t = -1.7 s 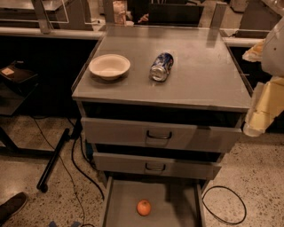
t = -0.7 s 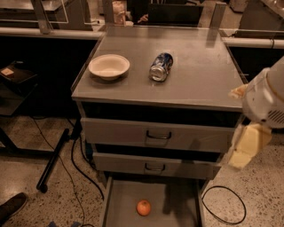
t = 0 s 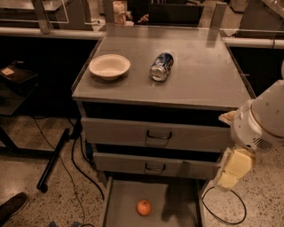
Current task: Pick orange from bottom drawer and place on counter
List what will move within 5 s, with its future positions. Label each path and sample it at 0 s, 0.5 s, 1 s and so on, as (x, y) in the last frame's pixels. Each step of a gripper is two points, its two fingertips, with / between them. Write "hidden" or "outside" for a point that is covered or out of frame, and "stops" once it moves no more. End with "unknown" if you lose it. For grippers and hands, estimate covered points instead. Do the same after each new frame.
robot gripper: (219, 188)/(219, 118) (205, 217)/(208, 152) (198, 225)/(202, 170) (195, 225)/(198, 178) (189, 225)/(192, 185) (181, 225)/(186, 192) (176, 225)/(182, 195) (173, 225)/(179, 198) (168, 225)/(175, 202) (164, 225)/(171, 204) (160, 225)/(170, 203)

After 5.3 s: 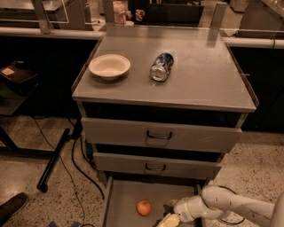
robot gripper: (157, 225)/(170, 201) (154, 225)/(168, 201) (150, 225)/(165, 200) (144, 222)/(157, 196) (141, 225)/(156, 198) (138, 224)/(154, 198) (137, 223)/(153, 196) (135, 220)/(152, 195) (134, 219)/(152, 195) (135, 215)/(151, 196) (136, 212)/(149, 197)

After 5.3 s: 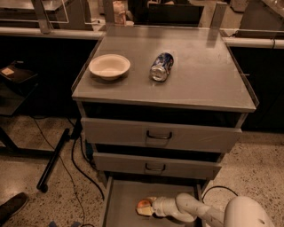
orange: (144, 207) (146, 207) (147, 207) (150, 206) (155, 206) (161, 205) (169, 199) (172, 194) (174, 189) (179, 183) (183, 178)
robot gripper: (137, 210)/(148, 198) (138, 210)/(150, 198) (140, 210)/(151, 198) (142, 210)/(154, 197) (147, 208)/(160, 196) (152, 206)/(165, 195) (159, 199)/(173, 189) (162, 194)/(176, 184) (164, 190)/(179, 179) (168, 184)/(184, 173) (172, 179)/(189, 168)

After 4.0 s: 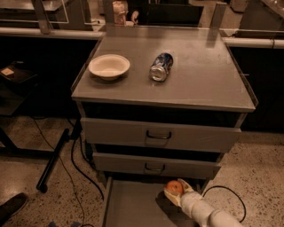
orange: (174, 189) (179, 183) (183, 178) (187, 173) (197, 163) (206, 155) (209, 151) (217, 134) (220, 128) (226, 124) (229, 116)
robot gripper: (164, 190)/(179, 179) (168, 184)/(184, 173) (172, 179)/(189, 168) (176, 174)/(193, 163) (185, 164)/(203, 152) (192, 156)/(212, 143) (195, 151)/(216, 139) (202, 134)/(225, 121) (204, 129)/(228, 115) (210, 124)/(235, 110) (213, 116)/(239, 101)

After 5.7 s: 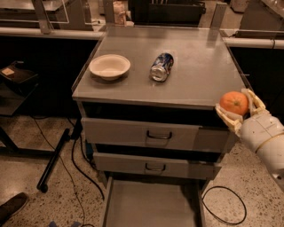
orange: (234, 105) (230, 86) (225, 76) (220, 67) (211, 58) (205, 65) (200, 72) (198, 77) stops
robot gripper: (217, 106)/(244, 90) (213, 88)/(239, 70) (208, 79)/(232, 60) (204, 70)/(227, 51) (197, 63)/(217, 43) (192, 70)/(211, 51) (187, 77)/(205, 58) (185, 82)/(202, 63) (185, 83)/(201, 64) (184, 84)/(201, 64) (183, 88)/(201, 64)

